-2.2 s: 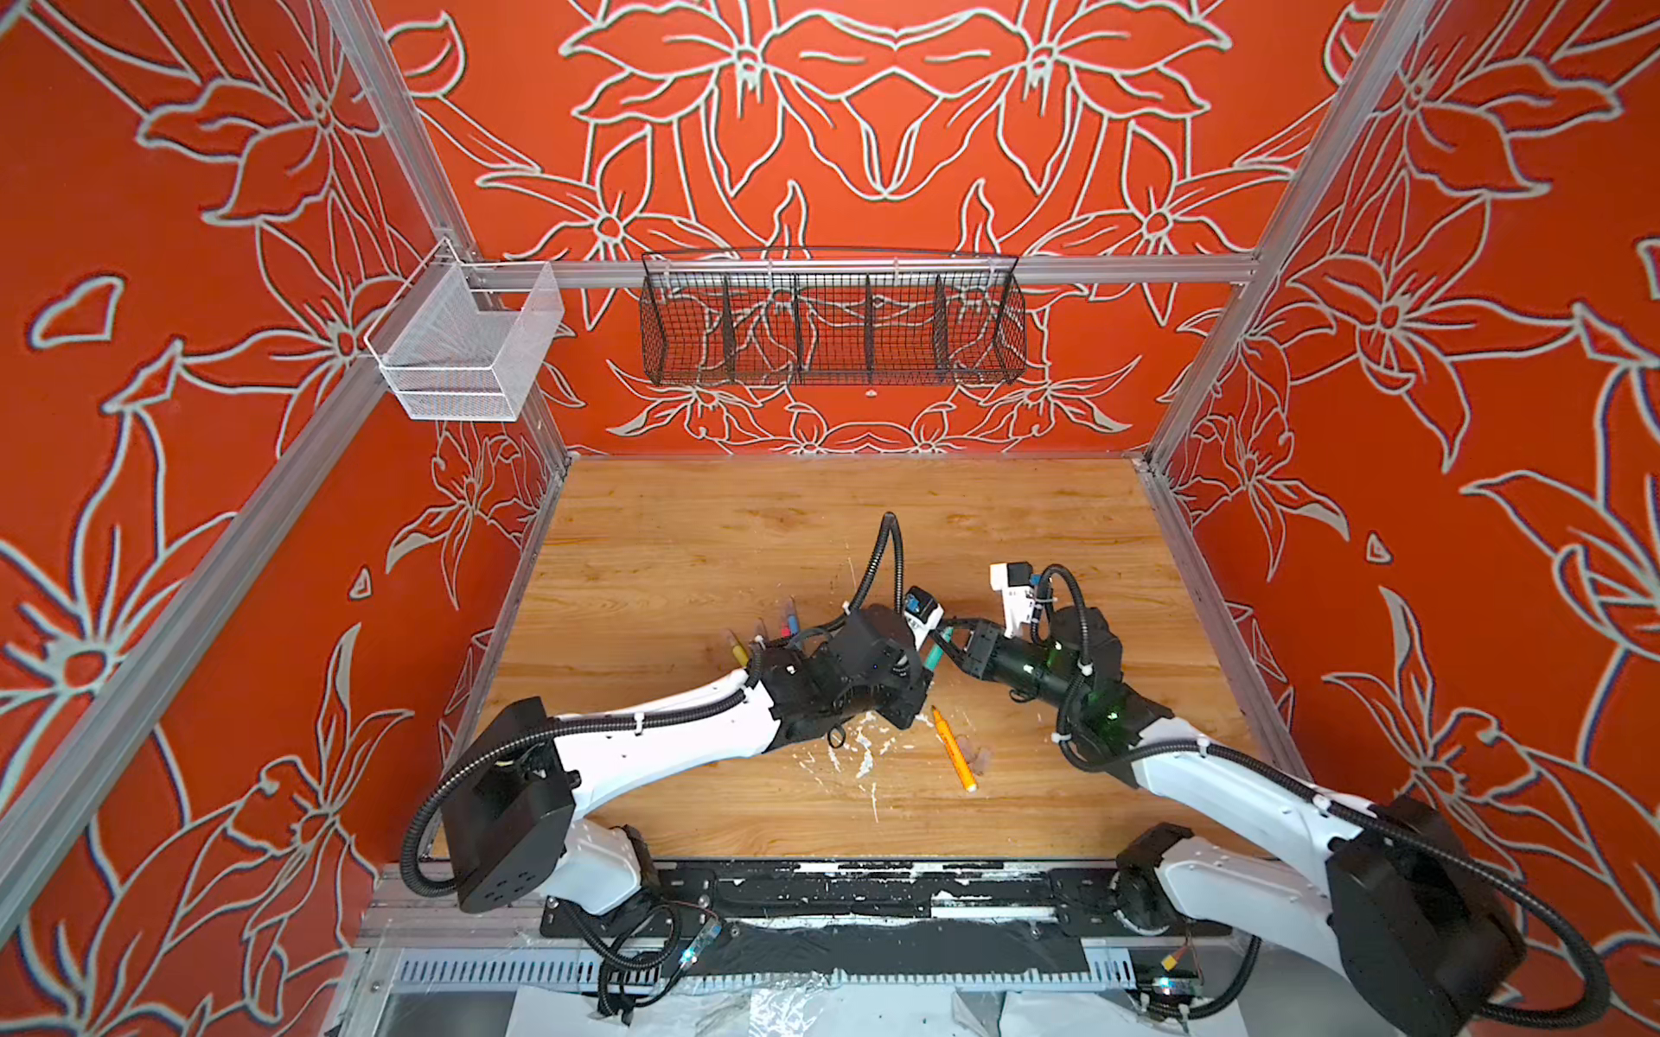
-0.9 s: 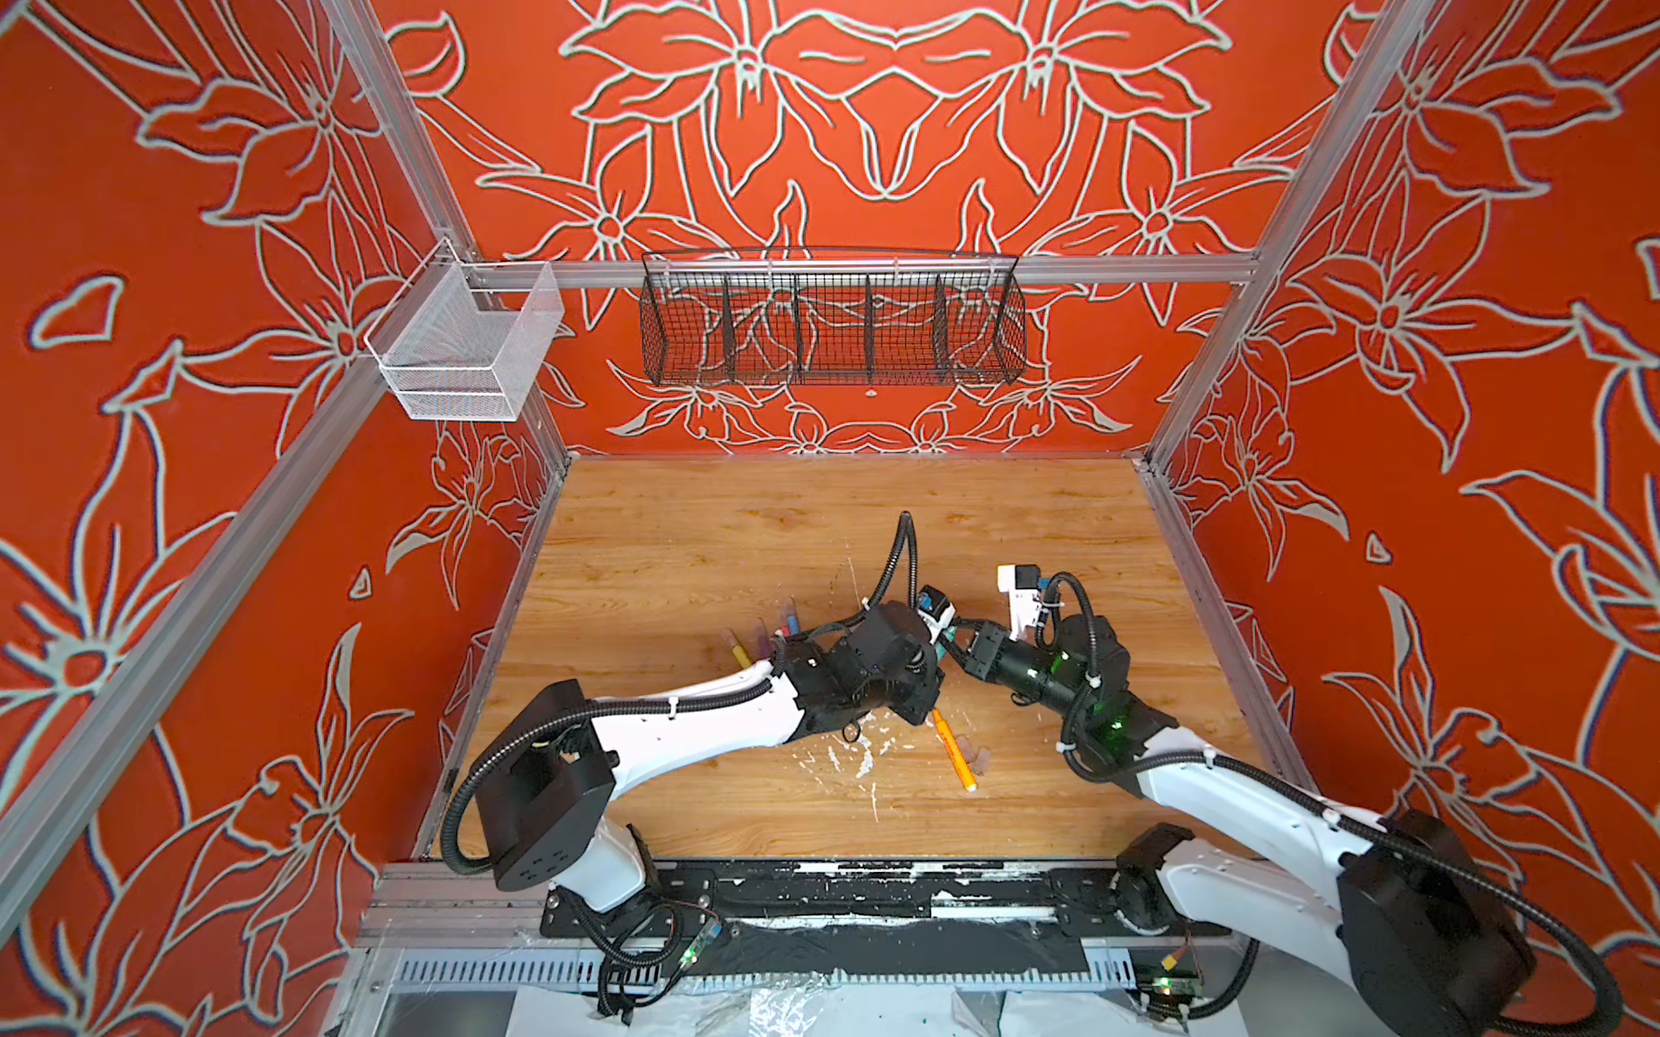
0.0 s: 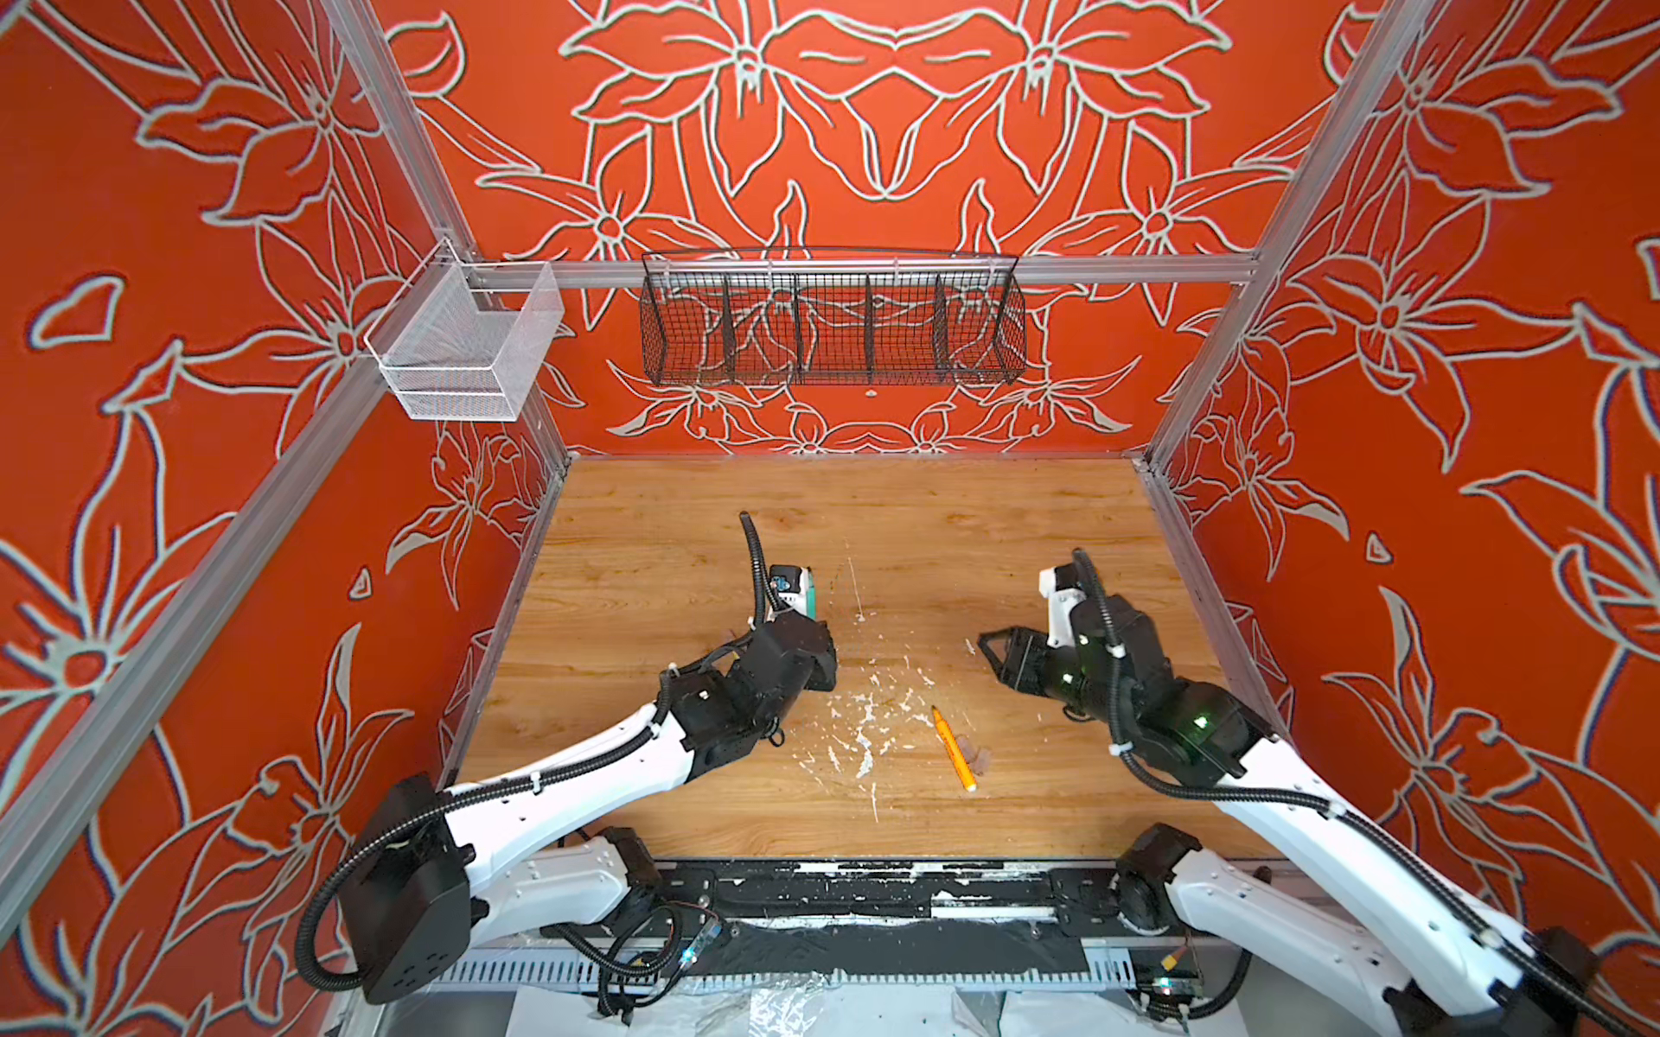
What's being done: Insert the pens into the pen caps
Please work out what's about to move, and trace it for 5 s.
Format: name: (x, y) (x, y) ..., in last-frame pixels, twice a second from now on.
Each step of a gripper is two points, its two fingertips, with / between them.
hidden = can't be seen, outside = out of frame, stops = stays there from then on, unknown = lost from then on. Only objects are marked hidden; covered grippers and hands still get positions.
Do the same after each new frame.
teal pen: (809, 612) (804, 610) (801, 609) (801, 609) (801, 609) (808, 610) (843, 620) (887, 645) (901, 654) (915, 664) (926, 671)
clear pen cap: (980, 762) hidden hidden hidden hidden hidden hidden hidden hidden hidden (936, 602)
left gripper: (804, 638)/(822, 640) (801, 633)/(821, 634) (799, 630)/(820, 630) (799, 630)/(820, 630) (799, 630)/(820, 630) (806, 630)/(826, 632) (846, 638)/(861, 644) (890, 663)/(905, 671) (904, 671)/(919, 680) (918, 680)/(933, 690) (929, 686)/(944, 697)
right gripper: (978, 635)/(983, 648) (976, 702)/(981, 718) (973, 746)/(978, 764) (969, 754)/(974, 772) (967, 757)/(973, 773) (968, 744)/(973, 756) (976, 671)/(978, 684) (985, 598)/(987, 609) (967, 596)/(968, 605) (950, 593)/(949, 602) (936, 591)/(934, 599)

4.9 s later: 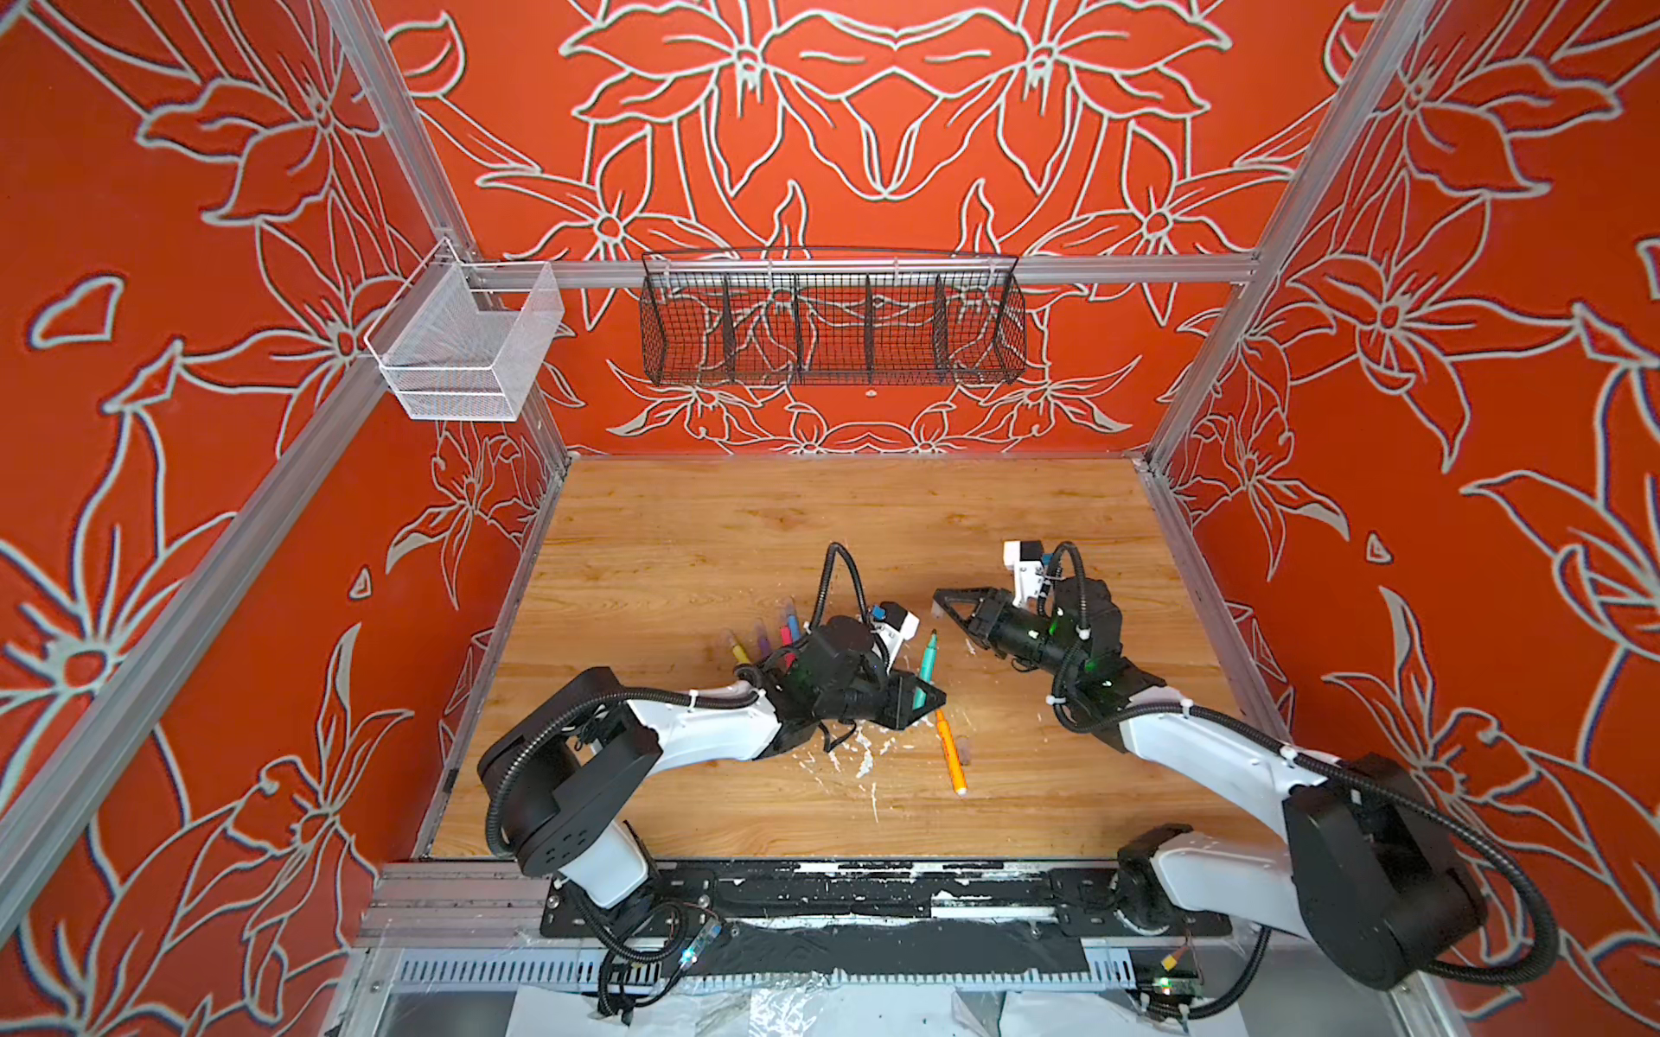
teal pen: (926, 671) (925, 668) (924, 665) (923, 661) (923, 661) (911, 657) (898, 653) (887, 646) (883, 632) (909, 653) (915, 661)
clear pen cap: (936, 601) (936, 602) (935, 603) (934, 604) (934, 602) (920, 606) (906, 609) (895, 602) (892, 591) (922, 614) (928, 624)
left gripper: (929, 687)/(944, 697) (929, 684)/(944, 695) (929, 680)/(944, 692) (929, 677)/(944, 690) (929, 677)/(944, 690) (917, 672)/(932, 684) (906, 668)/(919, 679) (898, 662)/(911, 672) (894, 650)/(907, 658) (914, 670)/(927, 678) (916, 676)/(929, 683)
right gripper: (936, 591)/(934, 599) (935, 592)/(933, 600) (933, 593)/(932, 601) (931, 594)/(931, 601) (934, 589)/(931, 599) (918, 594)/(917, 603) (904, 598)/(903, 606) (903, 595)/(900, 603) (924, 589)/(922, 599) stops

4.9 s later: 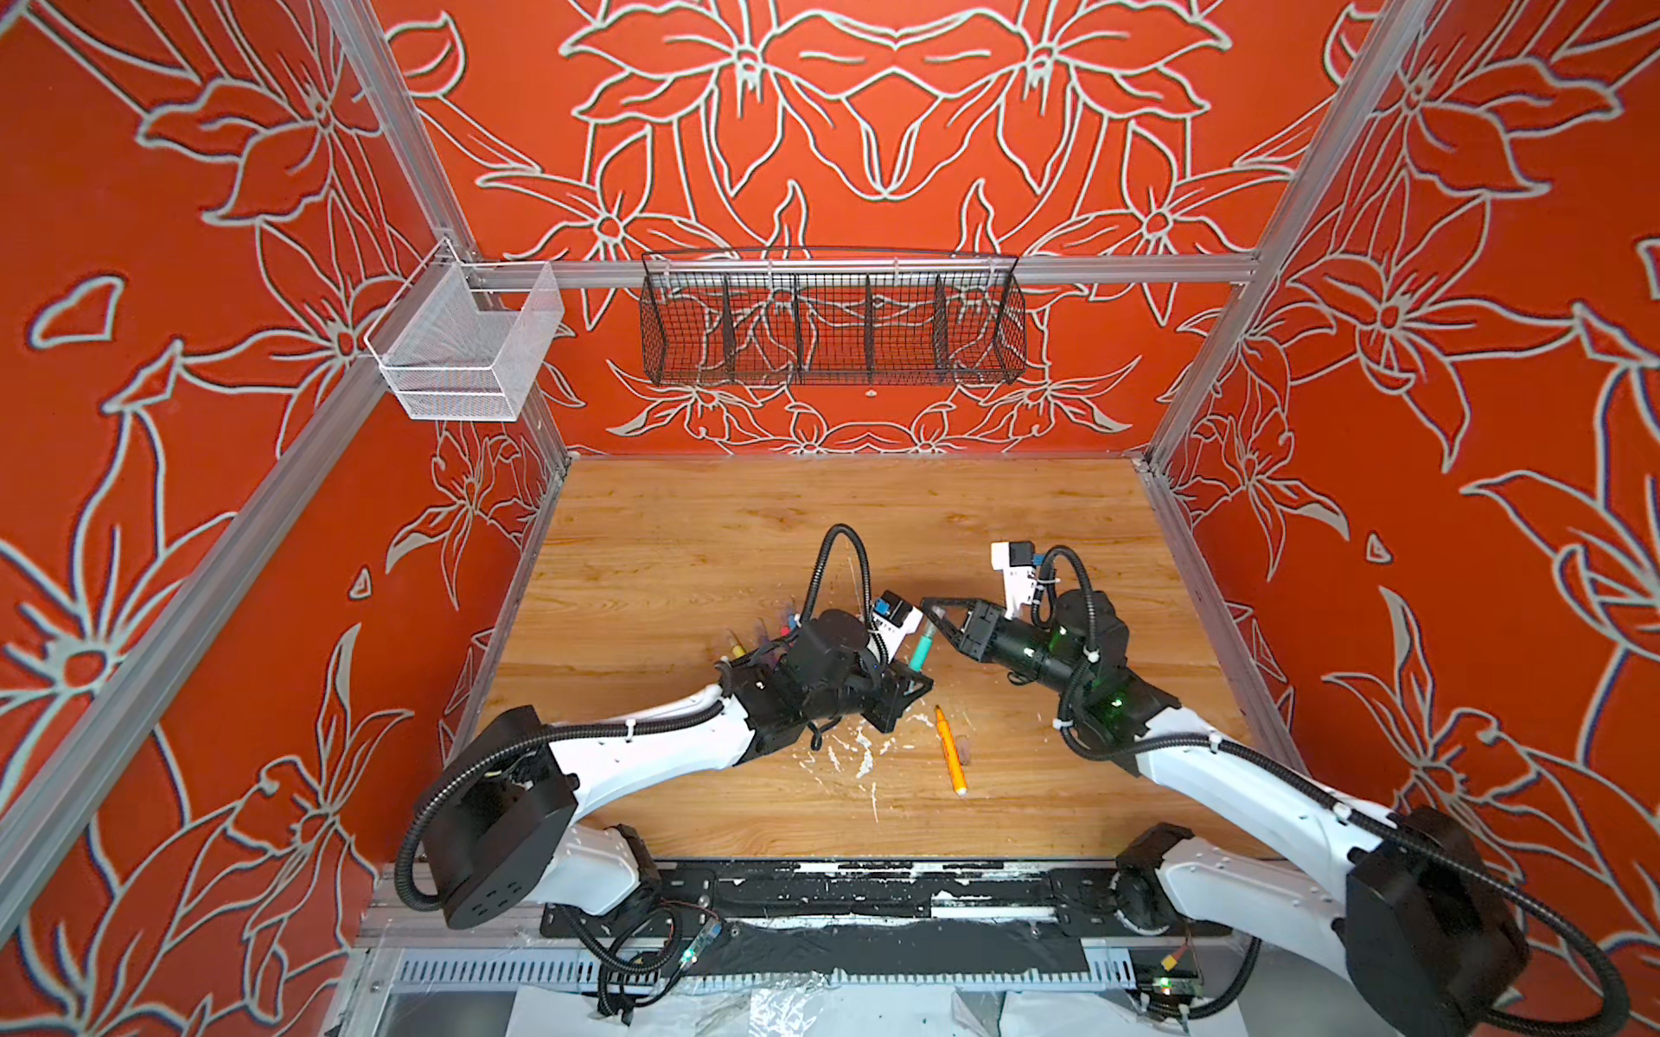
teal pen: (916, 661) (910, 658) (901, 627) (883, 617) (860, 621) (858, 634) (869, 654) (859, 656) (843, 648) hidden hidden
clear pen cap: (929, 625) (926, 620) (915, 592) (897, 585) (875, 591) (876, 604) (892, 621) (877, 620) (856, 612) hidden hidden
left gripper: (918, 677)/(931, 684) (908, 671)/(921, 679) (899, 642)/(913, 651) (879, 634)/(893, 643) (851, 640)/(865, 649) (852, 651)/(865, 659) (870, 664)/(886, 674) (864, 666)/(879, 677) (846, 658)/(859, 669) (763, 679)/(778, 687) (751, 690)/(766, 696)
right gripper: (923, 599)/(923, 609) (923, 599)/(923, 612) (914, 571)/(914, 590) (893, 563)/(897, 587) (865, 568)/(875, 597) (868, 579)/(876, 604) (893, 593)/(892, 608) (874, 596)/(871, 609) (861, 604)/(859, 617) (926, 573)/(921, 635) (891, 559)/(880, 612)

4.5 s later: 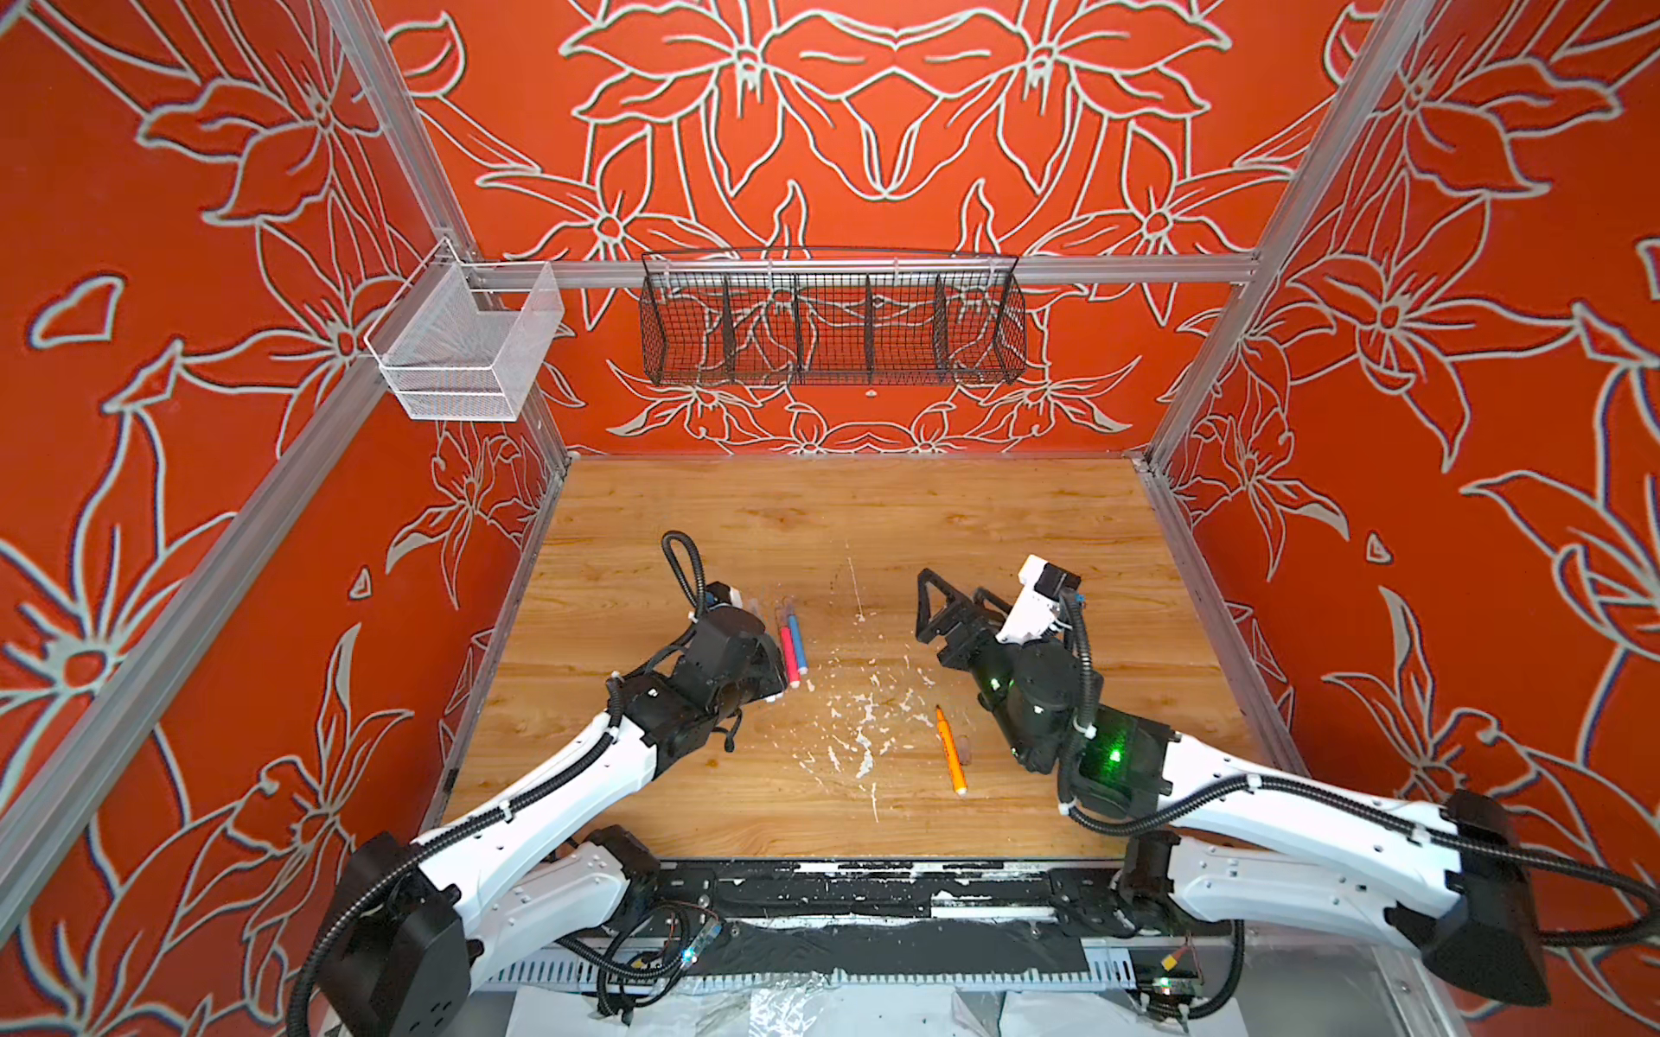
left gripper: (763, 679)/(778, 687) (751, 690)/(766, 696) (739, 701)/(754, 705) (754, 713)/(769, 716) (810, 726)/(826, 731) (866, 739)/(882, 746) (914, 750)/(930, 758) (949, 759)/(966, 765) (968, 765)/(986, 770) (965, 763)/(982, 768) (957, 748)/(972, 753)
right gripper: (926, 573)/(921, 635) (891, 559)/(880, 612) (856, 545)/(839, 589) (868, 548)/(847, 588) (950, 575)/(928, 620) (1032, 603)/(1009, 652) (1081, 623)/(1058, 672) (1078, 632)/(1056, 673) (1076, 638)/(1056, 675) (1076, 638)/(1056, 677) (1061, 639)/(1044, 673)

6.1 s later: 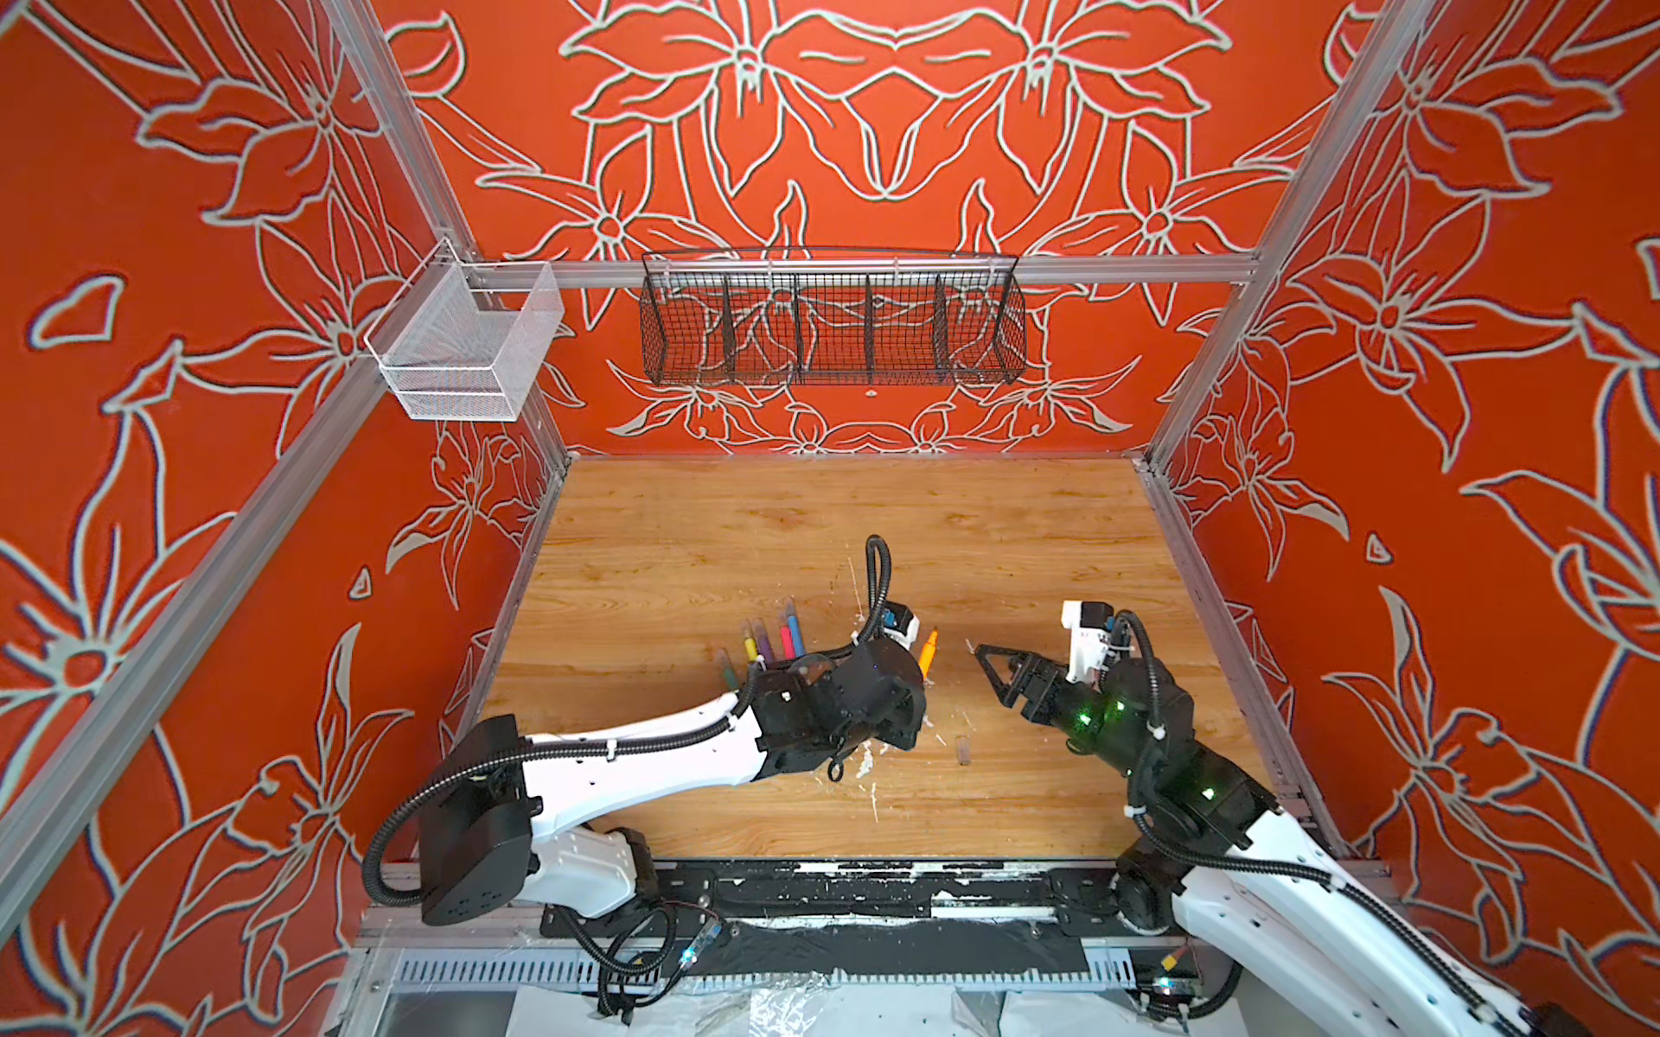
orange pen: (926, 664) (947, 667) (950, 670) (954, 674) (936, 658) (887, 627) (869, 621) (871, 625) (871, 624) (869, 622) (886, 633)
left gripper: (913, 682)/(926, 690) (932, 682)/(945, 692) (935, 681)/(948, 692) (943, 680)/(956, 690) (928, 674)/(943, 683) (878, 650)/(894, 656) (864, 639)/(880, 647) (866, 643)/(881, 651) (863, 645)/(879, 653) (861, 643)/(877, 651) (880, 653)/(896, 661)
right gripper: (978, 646)/(978, 656) (947, 634)/(947, 644) (952, 632)/(951, 642) (962, 637)/(959, 647) (963, 627)/(960, 638) (978, 660)/(978, 675) (982, 723)/(989, 744) (955, 746)/(962, 765) (946, 752)/(959, 764) (944, 752)/(957, 762) (950, 708)/(958, 718)

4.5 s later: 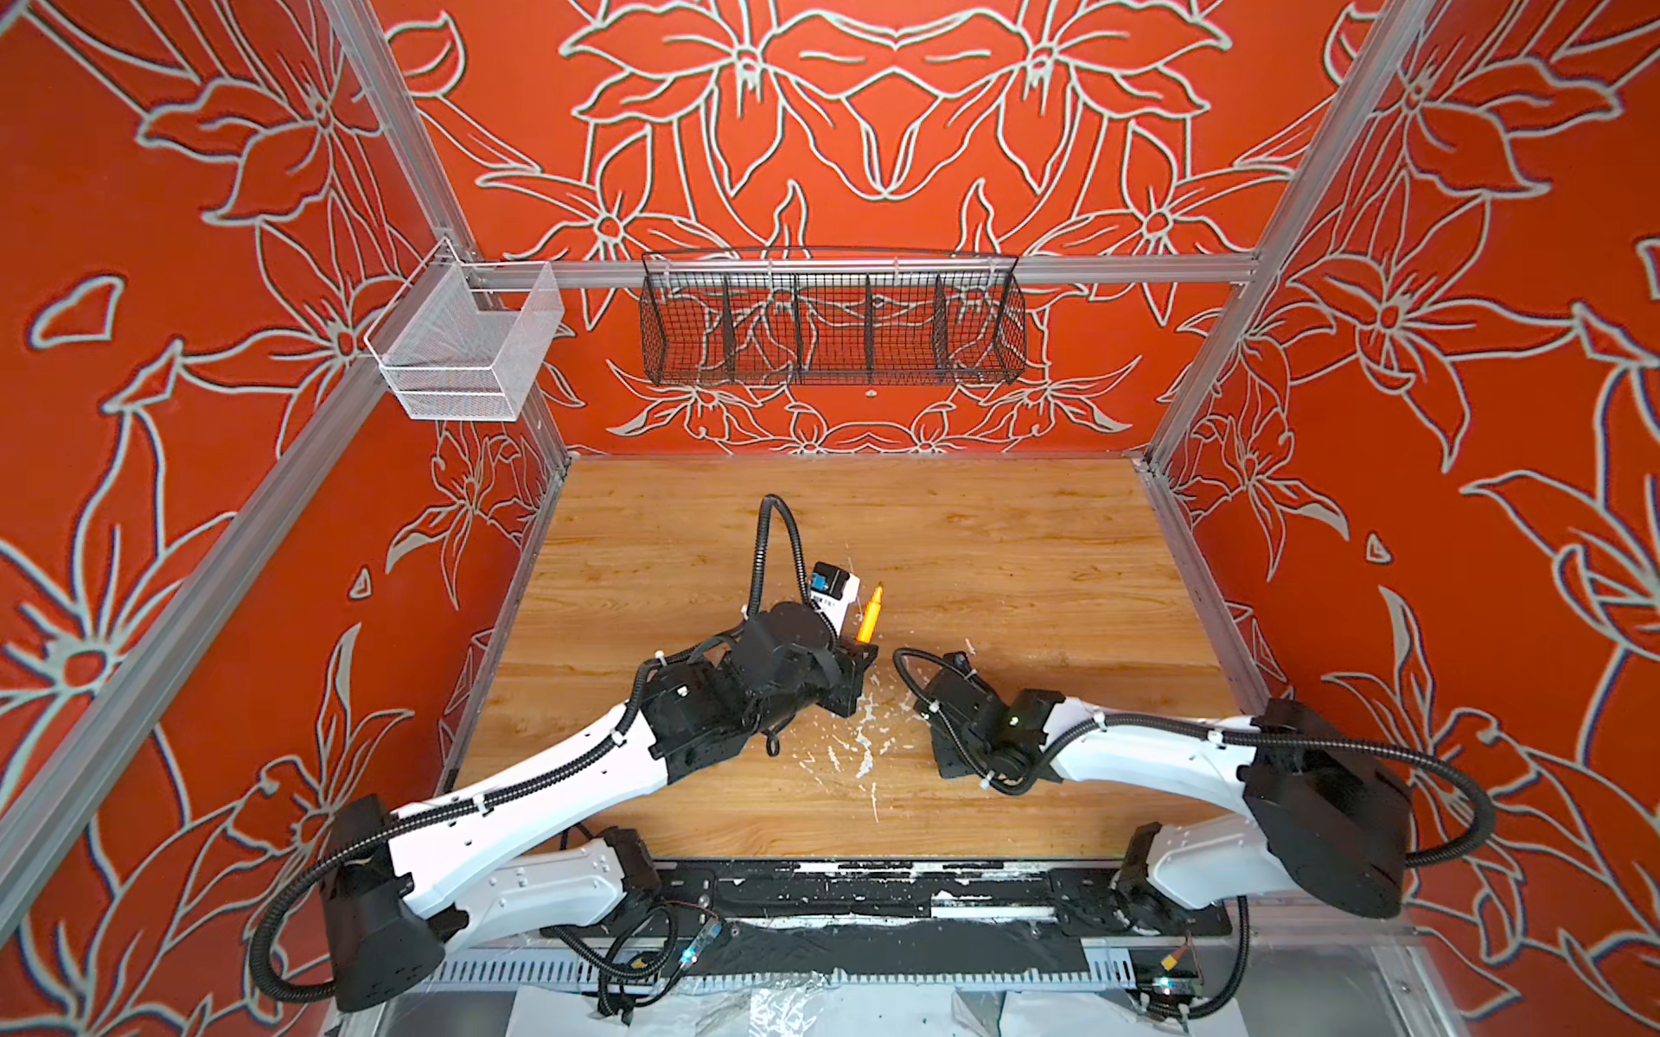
orange pen: (869, 622) (886, 633) (903, 644) (916, 653) stops
clear pen cap: hidden hidden hidden (962, 620) (946, 598) (950, 594) (939, 605) (940, 598) (943, 598) (938, 609) (929, 620)
left gripper: (861, 643)/(877, 651) (880, 653)/(896, 661) (899, 663)/(915, 671) (916, 671)/(931, 679) (931, 686)/(946, 695) stops
right gripper: (944, 752)/(957, 762) (950, 708)/(958, 718) (956, 664)/(959, 674) (965, 612)/(960, 620) (949, 588)/(944, 596) (952, 584)/(947, 592) (942, 595)/(936, 603) (943, 587)/(938, 595) (945, 587)/(940, 595) (940, 598)/(935, 606) (931, 609)/(926, 617)

